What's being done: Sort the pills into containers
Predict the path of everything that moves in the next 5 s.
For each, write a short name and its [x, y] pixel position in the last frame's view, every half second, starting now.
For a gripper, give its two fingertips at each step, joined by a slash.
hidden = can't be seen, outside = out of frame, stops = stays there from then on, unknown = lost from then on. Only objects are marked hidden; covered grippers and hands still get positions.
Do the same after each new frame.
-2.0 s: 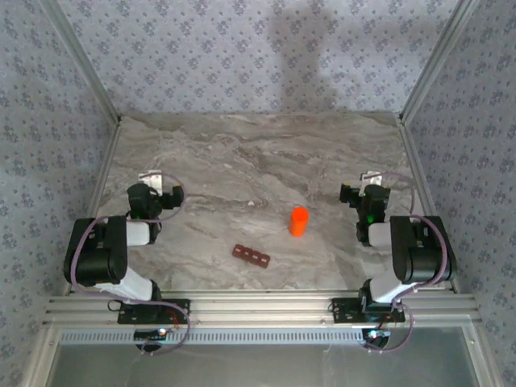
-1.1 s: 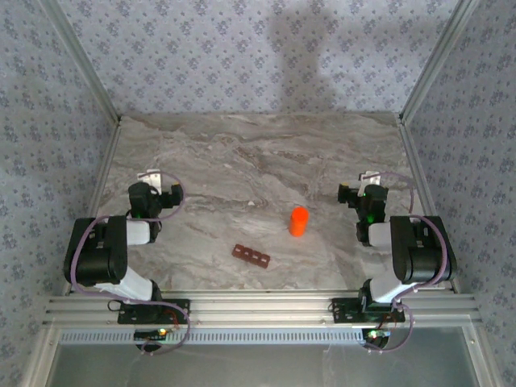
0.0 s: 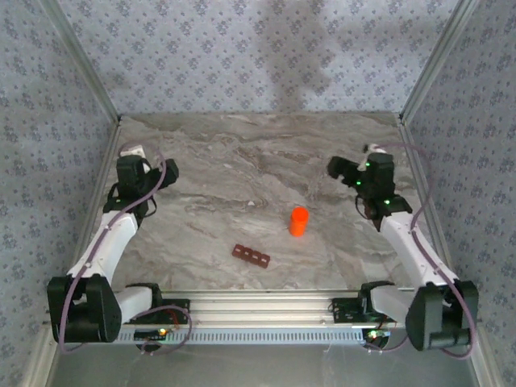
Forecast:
brown pill organizer: [251, 256] [251, 256] [251, 256] [252, 255] [253, 254] [254, 253] [255, 219] [246, 204] [243, 204] stops
robot's left gripper: [144, 175]/[170, 164] [165, 191]/[189, 179] [164, 199]/[188, 185] [166, 201]/[188, 187] [170, 202]/[192, 188] [174, 205]/[194, 190] [190, 204]/[201, 184] [214, 198]/[224, 178] [220, 194]/[229, 175] [223, 195]/[233, 176] [225, 195]/[235, 176]
robot's right gripper: [335, 161]/[359, 170] [261, 228]/[281, 212] [253, 265]/[268, 244] [253, 264]/[266, 244] [254, 264]/[265, 246] [255, 260]/[262, 249] [253, 231]/[262, 224] [241, 210]/[250, 204] [240, 214]/[249, 209] stops

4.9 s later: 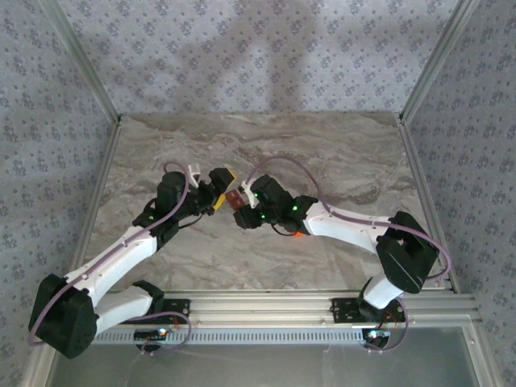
brown pill organizer: [240, 206] [241, 206] [240, 207] [241, 214] [243, 230] [244, 232] [248, 226] stops
robot's left gripper: [225, 195]/[235, 176] [227, 195]/[237, 177] [229, 195]/[239, 177] [214, 194]/[225, 175] [187, 208]/[203, 188] [189, 211]/[206, 193] [190, 208]/[208, 191] [189, 214]/[212, 201] [196, 222]/[225, 220] [203, 223]/[232, 227] [205, 225]/[233, 230]
robot's right gripper: [237, 216]/[246, 211] [237, 216]/[246, 211] [236, 216]/[245, 211] [240, 224]/[249, 218] [243, 244]/[250, 235] [244, 247]/[258, 229] [262, 229]/[279, 214] [259, 213]/[280, 203] [257, 217]/[276, 209] [255, 217]/[274, 209] [254, 221]/[273, 212]

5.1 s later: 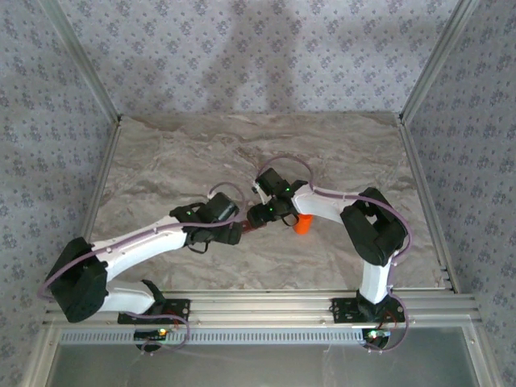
brown pill organizer: [248, 226] [248, 226] [248, 225] [246, 226] [244, 225] [245, 225] [245, 225] [247, 224] [258, 220] [266, 218] [266, 217]
robot's left gripper: [206, 225]/[234, 231] [208, 227]/[236, 234] [201, 219]/[229, 223] [201, 214]/[228, 218] [209, 200]/[237, 201] [202, 225]/[228, 221] [218, 232]/[242, 227] [228, 233]/[252, 228] [243, 222]/[266, 218] [249, 220]/[272, 216] [234, 201]/[258, 198]
robot's right gripper: [254, 221]/[273, 212] [254, 221]/[273, 213] [253, 221]/[272, 213] [252, 221]/[270, 213] [250, 219]/[269, 211] [255, 198]/[276, 192] [298, 173]/[326, 175] [311, 187]/[338, 194] [306, 191]/[331, 198] [303, 195]/[326, 200] [292, 211]/[317, 210]

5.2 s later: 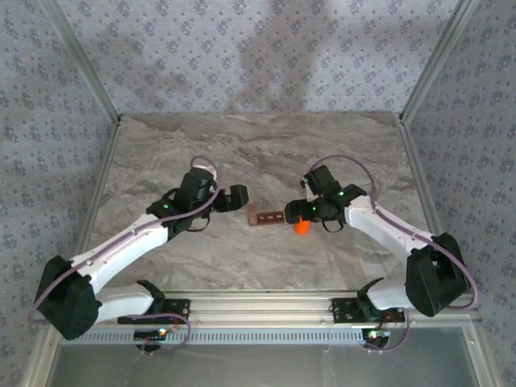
orange pill bottle: [302, 219] [300, 215] [297, 209] [258, 166] [243, 173] [239, 177] [233, 182] [231, 183] [233, 183] [234, 181] [236, 179]
robot's left gripper: [220, 196]/[245, 193] [203, 200]/[229, 196] [191, 200]/[217, 196] [209, 182]/[234, 193] [218, 177]/[240, 196] [223, 178]/[241, 194] [225, 176]/[242, 190] [227, 176]/[242, 189] [231, 180]/[241, 190] [229, 181]/[240, 190] [229, 177]/[240, 185]
robot's right gripper: [291, 215]/[315, 213] [295, 220]/[312, 217] [294, 212]/[307, 210] [255, 160]/[267, 159] [243, 168]/[253, 167] [237, 174]/[247, 173] [231, 179]/[241, 177] [229, 180]/[240, 179] [230, 181]/[240, 179] [237, 173]/[253, 174] [260, 155]/[277, 161]

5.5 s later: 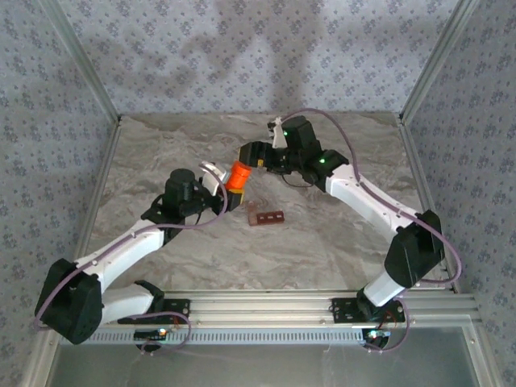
orange pill bottle: [237, 177] [237, 178] [236, 179] [236, 178] [232, 170] stops
robot's left gripper: [233, 182]/[243, 191] [234, 181]/[244, 190] [233, 182]/[244, 190] [235, 181]/[244, 189] [229, 175]/[239, 184] [227, 175]/[238, 183] [229, 176]/[239, 184] [231, 172]/[241, 179] [227, 173]/[237, 182] stops
robot's right gripper: [240, 156]/[257, 161] [236, 159]/[251, 163] [238, 166]/[246, 168] [243, 167]/[251, 166] [251, 148]/[266, 153] [233, 154]/[251, 160] [232, 158]/[241, 161] [232, 156]/[241, 153] [253, 136]/[269, 143] [233, 147]/[250, 156] [232, 155]/[241, 158]

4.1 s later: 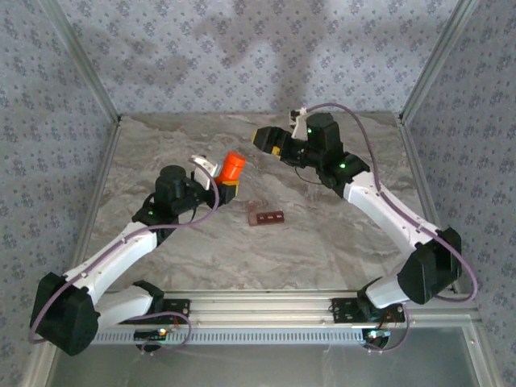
robot's right gripper: [253, 138]/[269, 147] [231, 149]/[248, 158] [232, 155]/[241, 158] [234, 155]/[244, 152] [255, 140]/[269, 145] [257, 138]/[273, 147] [247, 143]/[266, 151] [237, 149]/[255, 155] [236, 152]/[245, 156] [238, 153]/[244, 153] [254, 137]/[267, 141]

